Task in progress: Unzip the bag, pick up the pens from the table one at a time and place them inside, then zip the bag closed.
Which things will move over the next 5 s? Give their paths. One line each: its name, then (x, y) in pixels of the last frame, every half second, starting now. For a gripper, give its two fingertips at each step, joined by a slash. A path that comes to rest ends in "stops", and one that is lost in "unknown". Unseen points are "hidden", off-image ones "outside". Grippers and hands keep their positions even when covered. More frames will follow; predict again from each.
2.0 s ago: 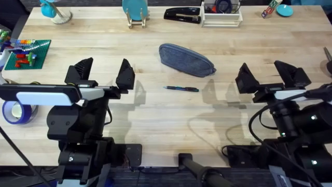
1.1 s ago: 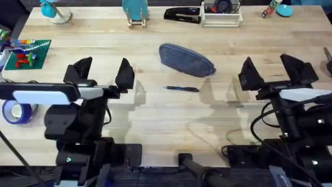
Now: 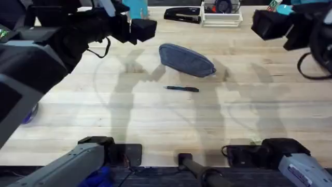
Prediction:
robot's left gripper: (130, 8)/(154, 20) (147, 1)/(165, 25) (157, 11)/(169, 36) (164, 12)/(171, 36) (159, 16)/(165, 36) (159, 26)/(165, 43) (162, 38)/(165, 53) (170, 40)/(173, 57) (169, 40)/(173, 57) (169, 41)/(173, 57) (171, 44)/(172, 51)
robot's right gripper: (259, 10)/(294, 6) outside outside outside outside outside outside (247, 0)/outside stops

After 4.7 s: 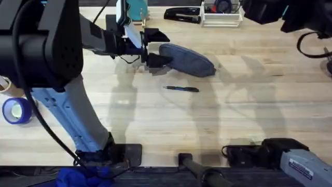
robot's left gripper: (170, 41)/(173, 56) (172, 47)/(172, 48) stops
robot's right gripper: (247, 0)/outside (247, 0)/outside (244, 7)/(273, 3) (245, 34)/(269, 27) (245, 46)/(263, 38) (249, 50)/(270, 41) (241, 60)/(257, 47) (234, 68)/(246, 50) (227, 76)/(239, 58) (220, 86)/(229, 64) (216, 85)/(224, 65)

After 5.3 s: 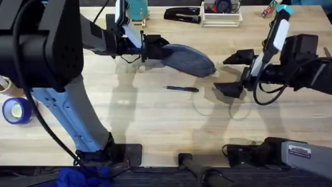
robot's right gripper: (215, 82)/(223, 63) (210, 80)/(218, 62) (207, 77)/(213, 65) (210, 71)/(210, 71) (210, 71)/(210, 71) (214, 65)/(214, 65) (216, 59)/(216, 59) (211, 59)/(211, 59) (209, 55)/(209, 55) (207, 51)/(207, 51) (198, 47)/(198, 47)

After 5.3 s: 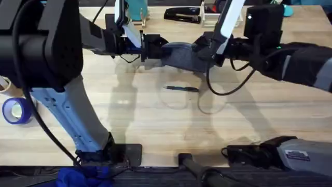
robot's left gripper: (172, 47)/(172, 47) (171, 47)/(171, 47) (171, 47)/(171, 47) (169, 46)/(169, 46) (169, 46)/(169, 46) (169, 46)/(169, 46) (169, 46)/(169, 46) (167, 37)/(170, 55) (165, 36)/(169, 52) (162, 28)/(171, 41) (160, 40)/(174, 54)
robot's right gripper: (192, 46)/(192, 46) (182, 43)/(182, 43) (175, 42)/(175, 42) (170, 40)/(170, 40) (167, 39)/(167, 39) (156, 46)/(162, 18) (161, 42)/(168, 13) (170, 42)/(178, 14) (175, 39)/(184, 12) (179, 37)/(190, 10) (185, 34)/(197, 8)

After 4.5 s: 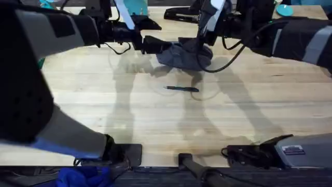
robot's left gripper: (162, 28)/(171, 41) (160, 40)/(174, 54) (149, 51)/(166, 64) (147, 51)/(165, 64) stops
robot's right gripper: (179, 37)/(190, 10) (185, 34)/(197, 8) (194, 34)/(208, 7) (194, 35)/(209, 11) (200, 6)/outside outside (195, 26)/(195, 26) (198, 39)/(198, 39) (194, 48)/(194, 48) (191, 55)/(191, 55) (189, 56)/(190, 55)

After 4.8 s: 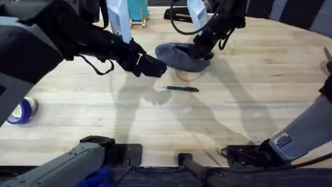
robot's left gripper: (147, 53)/(165, 66) (147, 53)/(165, 66) (147, 53)/(165, 66) (147, 53)/(165, 66) (147, 53)/(165, 66) (147, 53)/(165, 66) (147, 53)/(165, 66) (145, 53)/(164, 66) (145, 53)/(164, 66) (145, 50)/(161, 67) (137, 48)/(149, 69)
robot's right gripper: (189, 55)/(189, 55) (183, 62)/(194, 48) (183, 63)/(193, 48) (183, 63)/(193, 48) (185, 58)/(196, 44) (194, 45)/(213, 32) (203, 48)/(227, 38) (197, 67)/(214, 54) (192, 84)/(206, 68) (190, 86)/(204, 69) (185, 89)/(199, 72)

